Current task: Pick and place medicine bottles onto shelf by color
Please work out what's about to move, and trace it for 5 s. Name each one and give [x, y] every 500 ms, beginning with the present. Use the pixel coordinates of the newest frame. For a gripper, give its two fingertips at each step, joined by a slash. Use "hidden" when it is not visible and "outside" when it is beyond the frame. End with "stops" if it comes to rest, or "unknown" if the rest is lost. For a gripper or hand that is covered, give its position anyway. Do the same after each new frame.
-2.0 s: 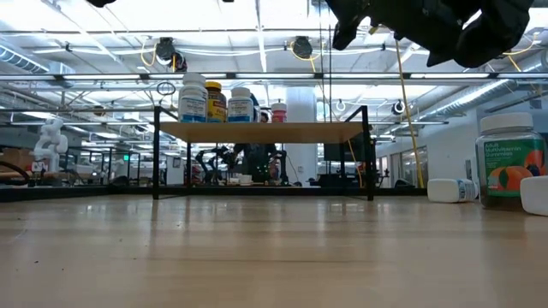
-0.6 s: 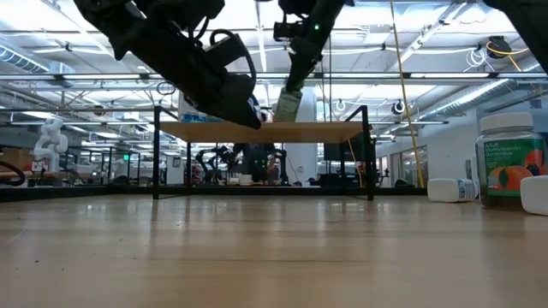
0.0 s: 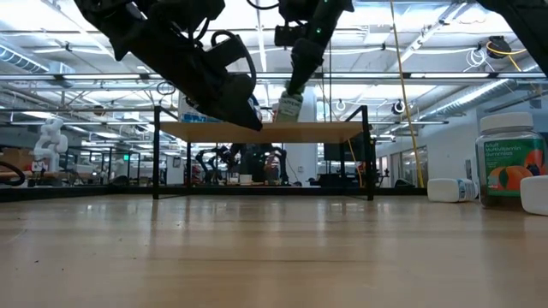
green bottle with green cap: [289, 107] [281, 104] [275, 104] [270, 104] [270, 104] [272, 104] [276, 105] [281, 105] [284, 105] [285, 105] hidden
robot's left gripper: [250, 126]/[262, 130] [250, 126]/[261, 130] [250, 126]/[261, 130] [245, 132]/[256, 136] [244, 132]/[255, 137] [246, 131]/[257, 134] [246, 131]/[257, 135] [246, 131]/[257, 135] [248, 129]/[260, 132] [259, 132]/[273, 129] [394, 114]/[415, 99]
robot's right gripper: [290, 95]/[290, 96] [284, 92]/[284, 93] [272, 85]/[273, 85] [278, 68]/[279, 70] [257, 70]/[266, 70] [265, 84]/[268, 85] [272, 93]/[275, 93] [275, 93]/[278, 93] [268, 59]/[270, 62] [278, 48]/[278, 52] outside

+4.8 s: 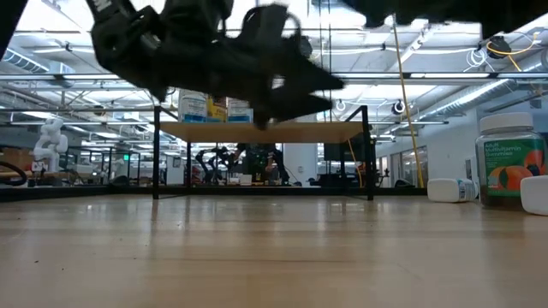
multivitamin gummies jar with green label: [512, 162] [512, 162] [512, 162] [517, 163] [516, 162] [516, 162] [515, 161] [515, 160] [505, 148] [479, 107] [465, 79]
robot's left gripper: [334, 107]/[344, 89] [484, 100]/[529, 83] [474, 115]/[524, 100] [486, 131]/[533, 124] [491, 128]/[541, 114] [488, 130]/[537, 114] [487, 129]/[534, 117] [497, 121]/[530, 112] [491, 114]/[524, 100] [466, 77]/[496, 61] [453, 39]/[483, 24]

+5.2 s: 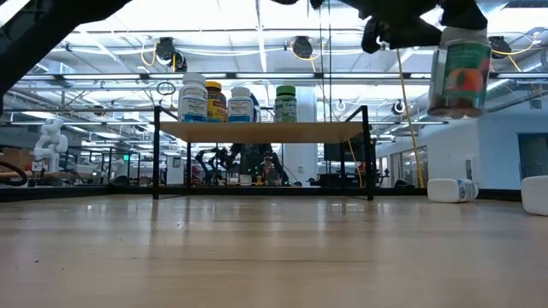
multivitamin gummies jar with green label: [460, 68] [407, 71] [353, 74] [308, 73] [295, 88] [290, 95] stops
robot's left gripper: [452, 35]/[484, 21] [456, 35]/[498, 21] [379, 93]/[413, 87] [303, 40]/[323, 30] [290, 71]/[306, 66] [284, 79]/[300, 75] [276, 86]/[300, 81] [264, 43]/[286, 32] [251, 48]/[275, 31] [259, 131]/[286, 118] [285, 168]/[316, 156]
robot's right gripper: outside outside outside outside outside outside outside outside outside [438, 102]/[437, 108] [439, 135]/[449, 132]

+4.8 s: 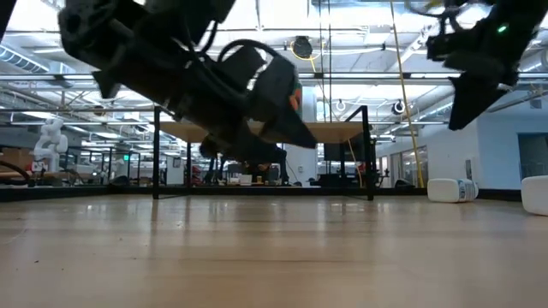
white and blue melatonin bottle: [452, 191] [452, 191] [432, 190] [417, 190] [410, 188] [399, 186] [388, 161] [387, 128] [379, 104] [360, 91] [353, 88]
robot's left gripper: [283, 160]/[314, 148] [292, 167]/[322, 151] [299, 164]/[327, 148] [299, 170]/[326, 153] [297, 169]/[324, 155] [298, 171]/[324, 157] [298, 170]/[324, 158] [303, 169]/[326, 158] [307, 168]/[327, 157] [319, 151]/[338, 133] [318, 146]/[338, 130]
robot's right gripper: [453, 128]/[458, 127] [433, 168]/[461, 167] [421, 179]/[457, 185] [419, 196]/[454, 212] [422, 197]/[448, 209] [423, 199]/[440, 207] [394, 153]/[400, 164] [401, 108]/[399, 124] [397, 88]/[391, 105] [366, 64]/[359, 78] [363, 63]/[355, 78]

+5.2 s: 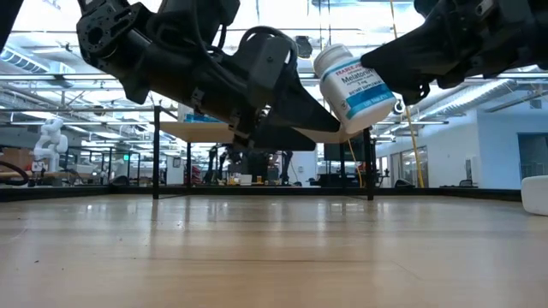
white and blue melatonin bottle: [354, 89] [357, 68] [361, 64] [354, 93] [360, 209] [362, 209] [357, 202] [342, 195] [331, 204] [320, 212] [320, 212]
robot's left gripper: [316, 148]/[338, 130] [325, 133]/[348, 103] [333, 127]/[350, 94] [346, 72]/[360, 25] [334, 130]/[343, 103] [317, 131]/[299, 149] [288, 158]/[267, 182] [276, 175]/[254, 203] [279, 172]/[259, 197] [297, 136]/[291, 156] [303, 134]/[304, 149]
robot's right gripper: [363, 63]/[356, 77] [362, 38]/[355, 57] [371, 31]/[359, 51] [361, 18]/[352, 37] [364, 58]/[354, 73] [418, 98]/[354, 103] [453, 237]/[329, 162] [429, 218]/[323, 195] [425, 247]/[369, 238] [414, 133]/[399, 139] [457, 11]/[379, 73]

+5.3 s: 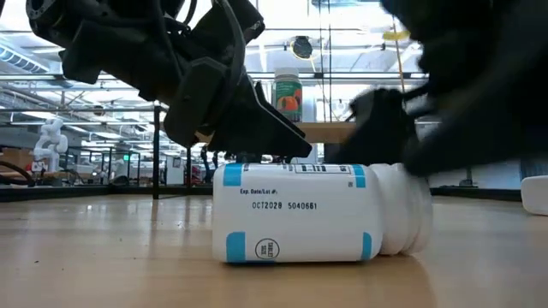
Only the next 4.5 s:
white and blue melatonin bottle: [320, 212] [312, 210] [302, 139] [326, 124] [329, 127] [327, 134] [330, 135] [329, 109] [328, 37] [348, 15]
robot's left gripper: [304, 139]/[309, 154] [282, 165]/[286, 179] [228, 196]/[227, 225] [263, 126]/[268, 160] [314, 97]/[317, 133] [331, 131]/[332, 175] [326, 143]/[324, 168] [320, 124]/[326, 139] [327, 64]/[337, 54] [355, 27]/[363, 7]
robot's right gripper: [421, 153]/[332, 171] [387, 243]/[326, 225] [357, 181]/[327, 178] [368, 123]/[355, 140] [353, 145]/[354, 168] [355, 140]/[356, 165] [360, 141]/[360, 166] [349, 116]/[336, 134] outside/[357, 13] outside

